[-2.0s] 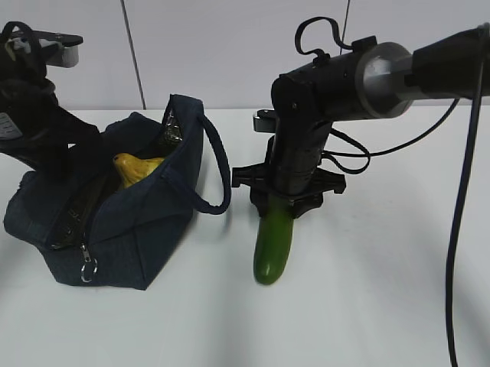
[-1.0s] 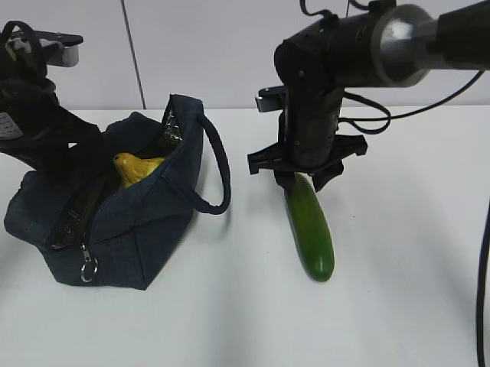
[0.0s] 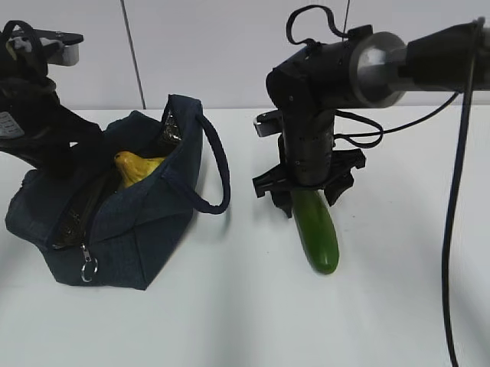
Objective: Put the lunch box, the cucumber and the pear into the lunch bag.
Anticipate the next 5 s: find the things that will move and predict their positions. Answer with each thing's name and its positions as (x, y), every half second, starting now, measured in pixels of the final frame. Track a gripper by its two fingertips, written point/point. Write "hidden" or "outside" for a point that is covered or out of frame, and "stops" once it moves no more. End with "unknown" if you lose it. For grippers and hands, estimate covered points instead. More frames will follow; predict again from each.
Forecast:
green cucumber: (312, 223) (313, 223) (317, 206) (321, 189) (293, 143) (198, 111) (146, 122) (139, 139) (133, 167) (126, 198) (126, 199)
dark blue lunch bag: (112, 197) (112, 197) (112, 197) (112, 197) (113, 196) (116, 192) stops
robot's left gripper: (68, 174)/(68, 174) (68, 174)/(68, 174) (68, 174)/(68, 174) (68, 174)/(68, 174) (71, 171)/(71, 171) (71, 145)/(71, 145) (78, 142)/(78, 142) (80, 139)/(80, 139) (79, 141)/(79, 141) stops
robot's right gripper: (286, 215)/(322, 203) (292, 224)/(322, 213) (295, 222)/(321, 213) (298, 193)/(325, 184) (274, 121)/(304, 115) (173, 83)/(205, 91) (113, 100)/(144, 113) (115, 118)/(147, 126) (113, 115)/(152, 124) (131, 98)/(170, 98) (177, 123)/(202, 118)

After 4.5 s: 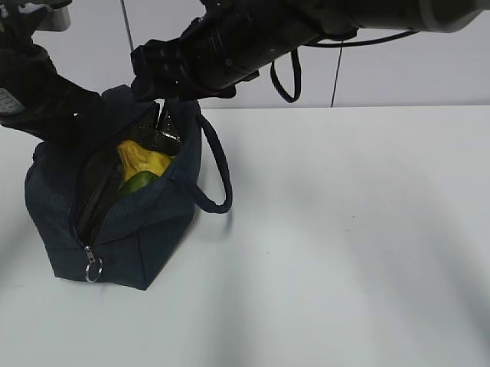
green cucumber: (126, 199) (126, 199) (126, 199) (128, 199) (147, 200) (197, 199) (232, 198) (244, 198) (249, 201) stops
dark blue lunch bag: (117, 191) (117, 191) (117, 191) (118, 191) (133, 191) (183, 188) (221, 189) (234, 189) (238, 192) stops
yellow pear: (145, 164) (145, 164) (145, 164) (146, 164) (155, 168) (185, 175) (219, 177) (232, 175) (243, 173) (249, 173) (249, 173)
pale green lunch box: hidden hidden hidden hidden (159, 193) (198, 191) (234, 189) (246, 188) (251, 190) stops
robot's left gripper: (77, 143)/(77, 143) (77, 143)/(77, 143) (77, 144)/(77, 144) (77, 144)/(77, 144) (82, 144)/(82, 144) (132, 137)/(132, 137) (185, 148)/(186, 148) (194, 144)/(194, 144) (173, 141)/(203, 140) (117, 123)/(151, 129) (63, 149)/(98, 158)
robot's right gripper: (132, 96)/(172, 97) (178, 123)/(202, 118) (170, 152)/(193, 149) (179, 161)/(182, 160) (201, 155)/(202, 154) (254, 146)/(255, 146) (290, 135)/(291, 134) (301, 135)/(301, 135) (290, 143)/(311, 130) (317, 108)/(341, 94) outside

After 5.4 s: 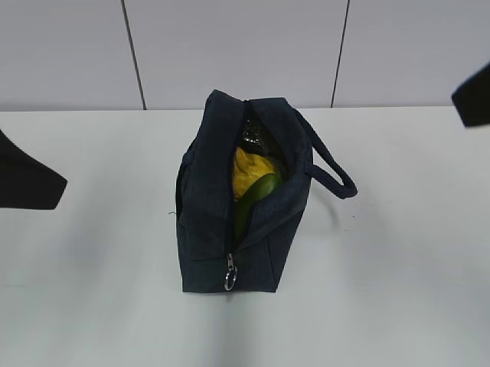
green cucumber: (250, 203) (250, 203) (250, 203) (252, 203) (253, 203) (253, 203) (253, 203) (253, 203) (250, 203) (244, 205) (236, 206)
robot's left gripper: (18, 180)/(51, 190) (58, 194)/(86, 208) (141, 189)/(165, 201) (169, 199)/(193, 213) (170, 188)/(194, 202) (160, 167)/(184, 182) (170, 200)/(197, 216) (193, 189)/(221, 204) (205, 196)/(215, 202) (202, 194)/(203, 194) (188, 192)/(188, 192)
robot's right gripper: (465, 101)/(486, 90) (456, 272)/(472, 251) (389, 291)/(405, 272) (347, 307)/(359, 293) (315, 304)/(326, 290) (291, 349)/(300, 334) (278, 325)/(287, 310) (278, 325)/(287, 310) (278, 325)/(287, 310) (273, 323)/(285, 316) outside

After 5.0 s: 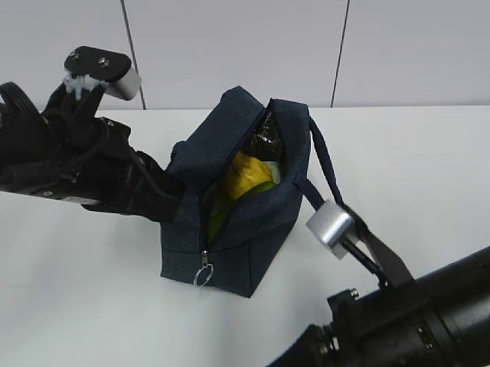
robot's left gripper: (188, 192)/(188, 192) (188, 193)/(188, 193) (188, 193)/(188, 193) (188, 192)/(188, 192) (188, 191)/(188, 191) (188, 191)/(188, 191) (188, 191)/(188, 191) (190, 184)/(190, 184) (191, 181)/(191, 181) (190, 178)/(190, 178) (190, 177)/(190, 177)
robot's right gripper: outside outside (350, 313)/(363, 303) (350, 299)/(364, 289) (307, 319)/(319, 306) (281, 340)/(293, 327) (256, 355)/(267, 340) (222, 312)/(237, 294) (221, 291)/(235, 273) (215, 296)/(228, 278) (204, 285)/(217, 268)

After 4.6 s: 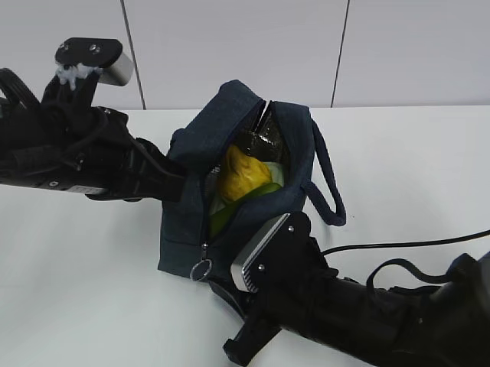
green cucumber: (240, 206) (239, 206) (237, 206) (235, 205) (232, 205) (229, 207) (229, 207) (228, 206) (227, 205) stops
dark blue lunch bag: (235, 190) (234, 188) (233, 188) (232, 189) (230, 188) (226, 187) stops
pale green lunch box: (247, 191) (246, 191) (246, 191) (245, 191) (242, 191) (239, 190) stops
robot's left gripper: (190, 178)/(190, 178) (190, 177)/(190, 177) (190, 176)/(190, 176) (190, 182)/(190, 182) (184, 173)/(184, 173) (176, 162)/(190, 168) (169, 163)/(192, 175) (166, 167)/(189, 181) (164, 174)/(186, 191) stops
robot's right gripper: (213, 291)/(226, 274) (204, 286)/(217, 269) (198, 295)/(211, 276) (211, 278)/(225, 262) (200, 289)/(213, 271) (199, 289)/(212, 271) (200, 286)/(213, 268) (193, 286)/(205, 268) (192, 294)/(203, 275) (176, 302)/(187, 281) (153, 307)/(164, 286)

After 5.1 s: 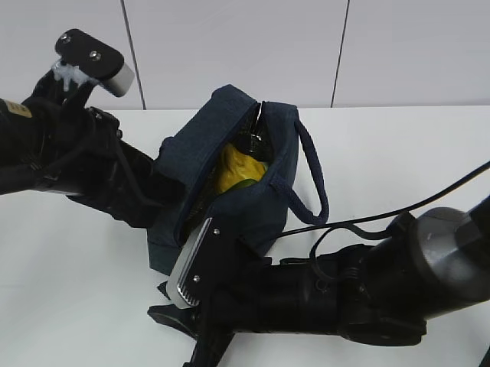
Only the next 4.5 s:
robot's left gripper: (164, 174)/(185, 191) (164, 174)/(185, 191) (164, 174)/(185, 191) (164, 174)/(185, 191) (164, 174)/(186, 191) (164, 174)/(186, 190) (164, 174)/(186, 190) (164, 174)/(186, 190) (166, 176)/(183, 188) (172, 180)/(177, 184)
robot's right gripper: (150, 319)/(160, 297) (175, 321)/(186, 301) (182, 304)/(194, 286) (173, 283)/(186, 266) (161, 300)/(179, 271) (170, 284)/(190, 261) (180, 288)/(190, 275) (185, 282)/(185, 282) stops

